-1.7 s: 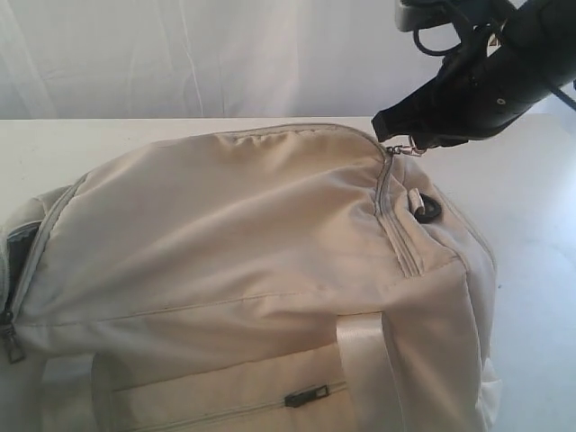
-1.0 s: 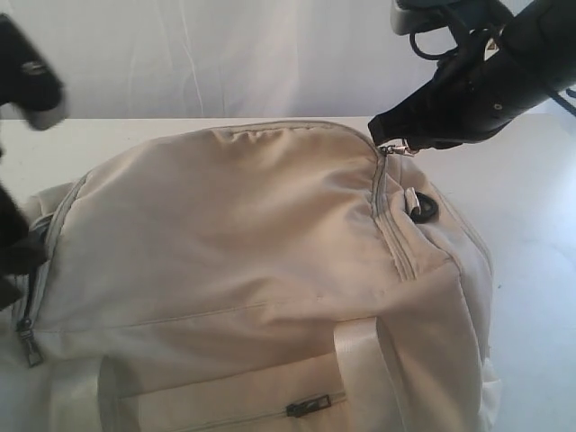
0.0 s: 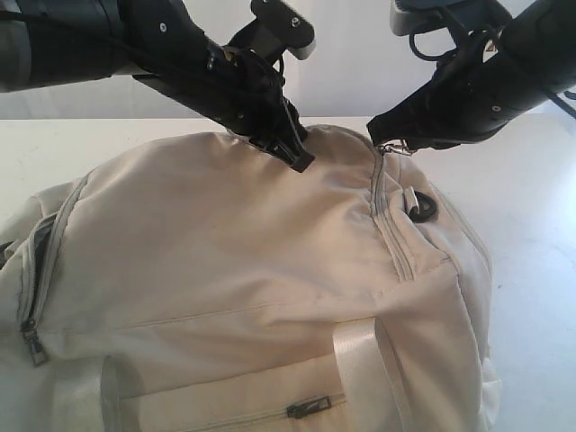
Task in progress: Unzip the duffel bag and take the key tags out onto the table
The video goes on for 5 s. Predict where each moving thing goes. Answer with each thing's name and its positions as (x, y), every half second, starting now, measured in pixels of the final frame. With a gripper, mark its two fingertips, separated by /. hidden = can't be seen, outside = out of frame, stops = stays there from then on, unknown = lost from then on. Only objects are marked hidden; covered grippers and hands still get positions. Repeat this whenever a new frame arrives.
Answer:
beige duffel bag: (250, 287) (250, 287) (250, 287) (250, 287) (250, 280) (251, 276) (252, 280) (254, 283) (250, 280) (250, 287) (250, 294)
robot's left gripper: (258, 40)/(275, 50) (231, 32)/(236, 35) (212, 41)/(217, 44) (230, 81)/(235, 84) (203, 22)/(208, 24) (188, 11)/(193, 12) (196, 30)/(201, 31) (196, 40)/(201, 42) (182, 37)/(187, 38) (166, 63)/(171, 65) (107, 342)/(108, 347)
robot's right gripper: (413, 142)/(414, 141) (407, 143)/(408, 142) (404, 150)/(406, 150) (407, 163)/(409, 163) (397, 184)/(398, 184) (430, 199)/(432, 198) (506, 295)/(507, 294) (526, 386)/(527, 385) (528, 373)/(528, 373) (540, 236)/(540, 236) (543, 254)/(543, 254)

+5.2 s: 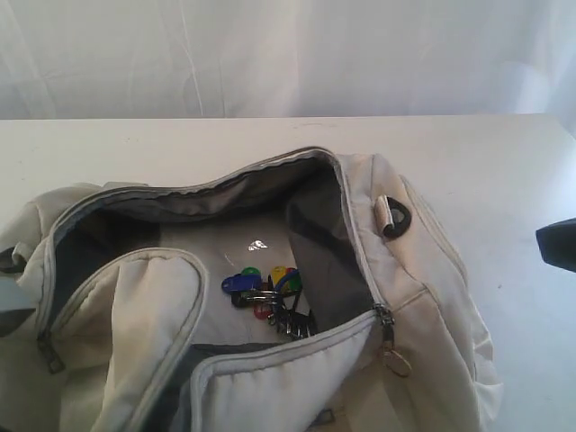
robot's left gripper: outside outside (77, 135)/(122, 147) (179, 233)/(213, 250) (132, 329)/(162, 356) (82, 401)/outside (106, 291)/(152, 323) (97, 218)/(100, 219) outside outside outside
robot's right gripper: (543, 253)/(543, 253) (543, 258)/(543, 258) (476, 214)/(476, 214) (466, 247)/(466, 247) (463, 277)/(463, 277) (463, 276)/(463, 276) (463, 276)/(463, 276) (464, 268)/(464, 268) (458, 244)/(458, 244) (320, 175)/(320, 175) (241, 244)/(241, 244)

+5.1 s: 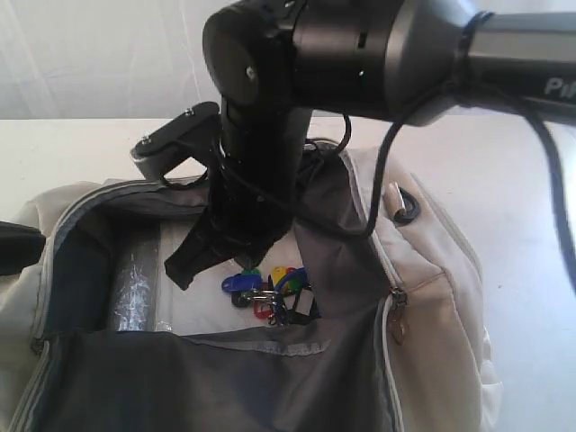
bunch of colourful key tags: (271, 300) (271, 300) (271, 300) (271, 300) (272, 299) (273, 299) (269, 301) (261, 296) (255, 280) (256, 278) (256, 266)
robot's right gripper: (246, 261)/(246, 261) (302, 237)/(302, 237) (260, 257)/(260, 257) (244, 285)/(281, 270) (246, 317)/(297, 298) (251, 320)/(304, 301) (262, 334)/(301, 319) (256, 326)/(281, 316) (237, 287)/(255, 279) (229, 309)/(252, 287) (242, 278)/(255, 265)

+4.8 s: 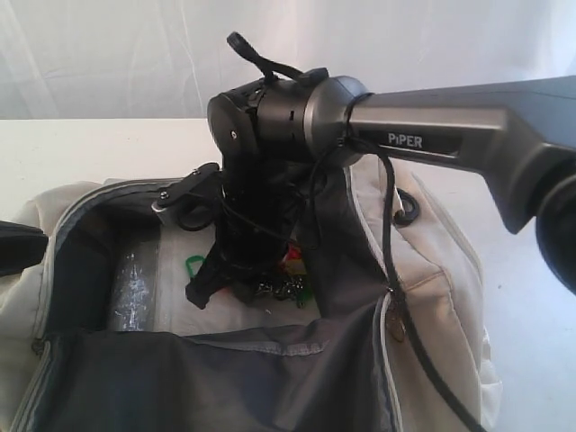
bunch of colourful key tags: (256, 277) (257, 249) (259, 220) (259, 186) (409, 76) (536, 240) (530, 315) (526, 325) stops
robot's right gripper: (245, 301)/(258, 287) (229, 211)/(244, 198) (228, 192)/(245, 179) (229, 169)/(246, 155) (362, 52)/(383, 34) (539, 205)/(560, 196) (477, 306)/(495, 301) (457, 308)/(480, 302) (475, 251)/(508, 245) (562, 158)/(562, 158) outside

